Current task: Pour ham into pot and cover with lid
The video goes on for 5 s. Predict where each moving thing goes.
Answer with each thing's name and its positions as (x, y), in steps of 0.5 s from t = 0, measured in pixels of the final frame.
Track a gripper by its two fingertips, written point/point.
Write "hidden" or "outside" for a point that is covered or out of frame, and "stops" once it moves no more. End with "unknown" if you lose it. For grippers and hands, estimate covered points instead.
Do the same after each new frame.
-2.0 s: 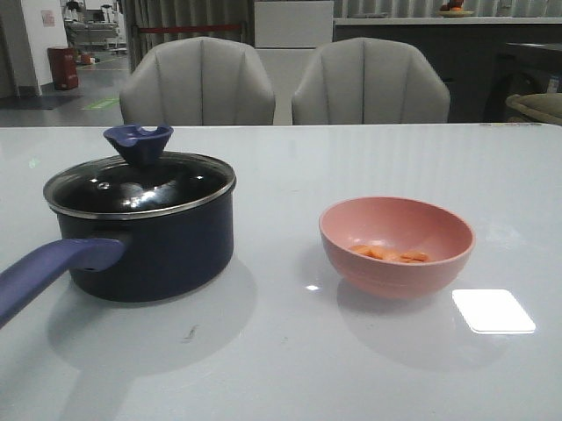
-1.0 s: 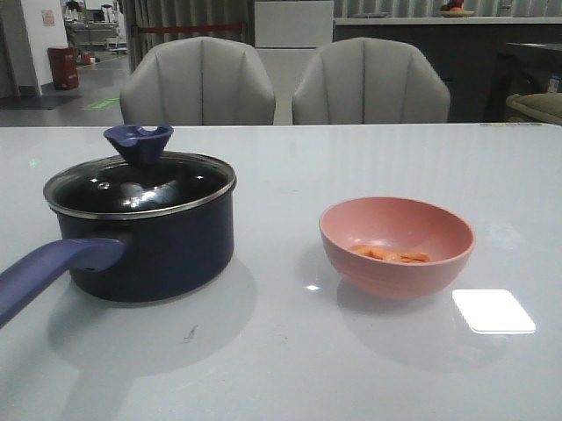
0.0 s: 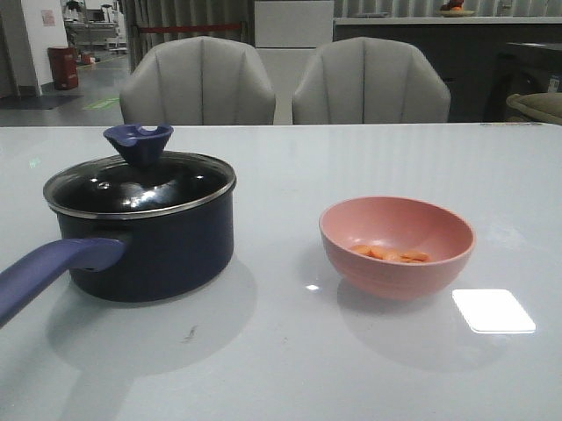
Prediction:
glass lid with blue knob: (140, 179) (140, 179) (140, 179) (140, 179) (140, 179) (140, 179) (141, 176) (117, 160) (45, 173) (5, 191) (7, 219)
robot's left gripper: outside outside outside outside/(4, 101) (126, 129)/(197, 127) (170, 185)/(236, 186) (183, 185)/(227, 186) (168, 141)/(210, 143) outside/(31, 138) outside outside/(9, 283)

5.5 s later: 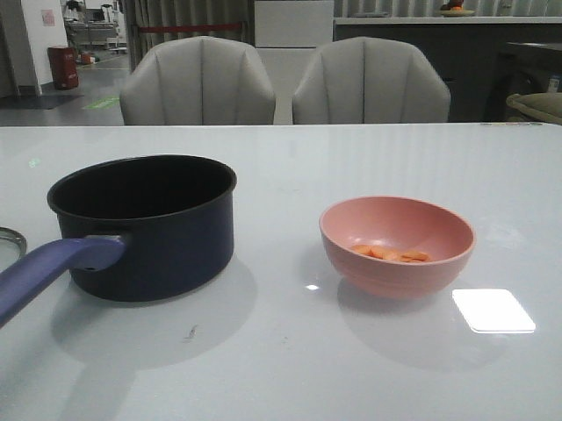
pink bowl: (397, 246) (397, 246) (397, 246) (397, 246) (397, 246) (397, 246) (397, 246) (397, 246) (397, 245) (390, 225) (310, 111)
ham slices: (389, 255) (389, 255) (389, 255) (389, 255) (389, 255) (389, 255) (389, 255) (389, 255) (389, 255) (380, 235) hidden
robot's left gripper: outside/(34, 186) outside outside stops
robot's right gripper: outside outside outside outside outside outside outside (492, 125)/(556, 136) (438, 206)/(485, 214) (440, 192)/(459, 198) (344, 59)/(361, 65)

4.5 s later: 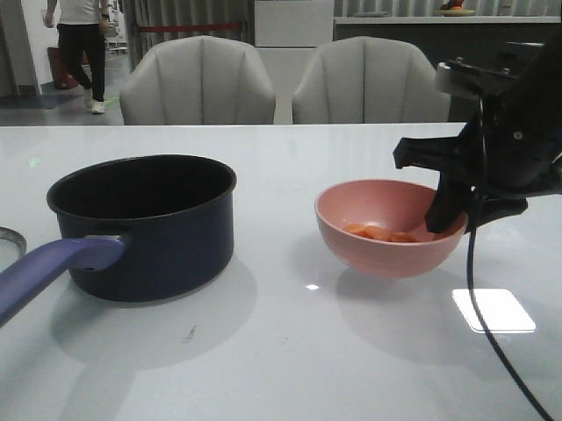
pink bowl: (391, 227) (313, 111) (161, 69) (161, 76) (150, 103) (138, 124) (124, 119) (135, 94) (197, 54) (368, 146) (388, 222)
ham slices: (380, 235) hidden (158, 86) (168, 119) (154, 153) (143, 180) hidden hidden hidden hidden hidden
robot's right gripper: (440, 193)/(459, 198) (348, 61)/(365, 67) (226, 8)/(243, 14) (212, 9)/(230, 6) (174, 22)/(187, 5) (172, 31)/(182, 12) (150, 31)/(155, 9) outside outside (445, 93)/(463, 95) (425, 190)/(442, 193)

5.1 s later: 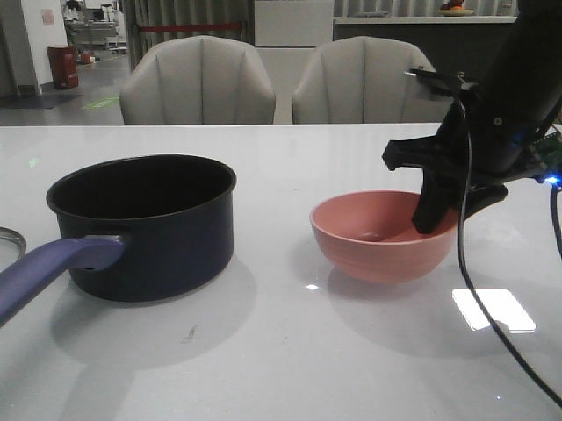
robot's left gripper: outside outside outside outside outside outside outside outside outside outside/(7, 269) outside/(11, 287)
robot's right gripper: (423, 198)/(441, 201) (426, 119)/(469, 121) outside outside stops

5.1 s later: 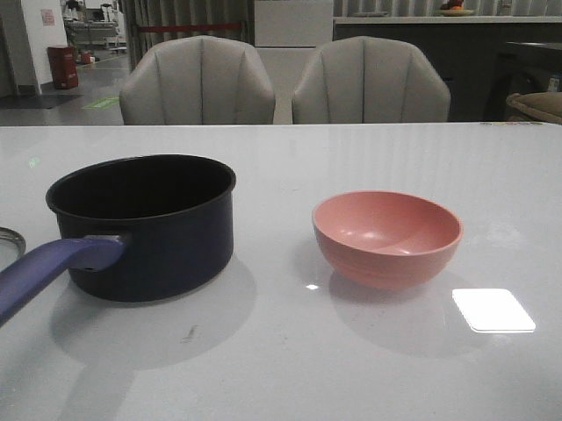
glass lid with blue knob: (10, 245) (14, 195) (18, 145) (62, 146) (116, 162) (148, 171) stops
robot's left gripper: outside/(6, 288) outside/(1, 284) outside/(27, 173) (141, 129)/(183, 128) (194, 182)/(234, 184) (190, 186)/(230, 188) (185, 186)/(234, 187) (178, 150)/(229, 149) (71, 78)/(134, 74) outside outside

